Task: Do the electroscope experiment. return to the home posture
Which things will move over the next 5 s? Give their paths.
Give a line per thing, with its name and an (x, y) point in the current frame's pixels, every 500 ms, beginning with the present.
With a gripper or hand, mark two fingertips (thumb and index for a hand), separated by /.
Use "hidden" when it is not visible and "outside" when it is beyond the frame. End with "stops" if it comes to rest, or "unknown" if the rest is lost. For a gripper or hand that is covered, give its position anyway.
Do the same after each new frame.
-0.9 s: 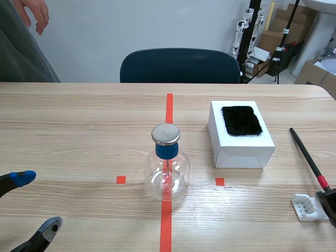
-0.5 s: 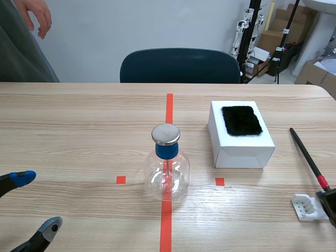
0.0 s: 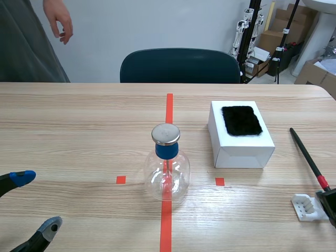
human hand on the left: outside outside outside (24, 68)/(24, 76) (74, 54)/(73, 63) (75, 44)/(74, 53) outside outside outside outside outside
human hand on the right: (57, 37)/(65, 44) (99, 46)/(105, 54) (117, 38)/(121, 44) (142, 33)/(145, 39) (179, 30)/(181, 36) (179, 34)/(180, 40) (146, 36)/(149, 43) (108, 42)/(112, 50) (87, 51)/(91, 59) (70, 49)/(75, 56) (36, 24)/(46, 31)
robot's left gripper: (34, 178)/(56, 217) (33, 178)/(56, 217) (31, 173)/(52, 215) (40, 109)/(68, 160) (74, 99)/(109, 162) (86, 157)/(126, 229) (48, 129)/(89, 179) (45, 128)/(88, 176) (47, 129)/(89, 178) stops
robot's right gripper: (321, 197)/outside (319, 192)/outside (306, 187)/outside (289, 202)/(328, 158) (285, 207)/(321, 160) (288, 202)/(324, 151) (287, 204)/(323, 151) (287, 206)/(322, 153) (287, 206)/(322, 153) (287, 206)/(322, 154) (285, 211)/(320, 159)

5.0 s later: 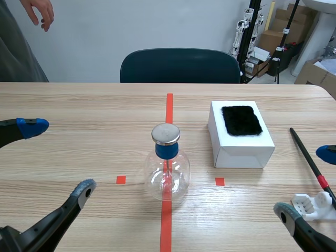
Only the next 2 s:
human hand on the right: (36, 24)/(46, 31) (17, 31)/(28, 40) (16, 33)/(27, 41) (7, 40)/(18, 48) (2, 43)/(14, 50)

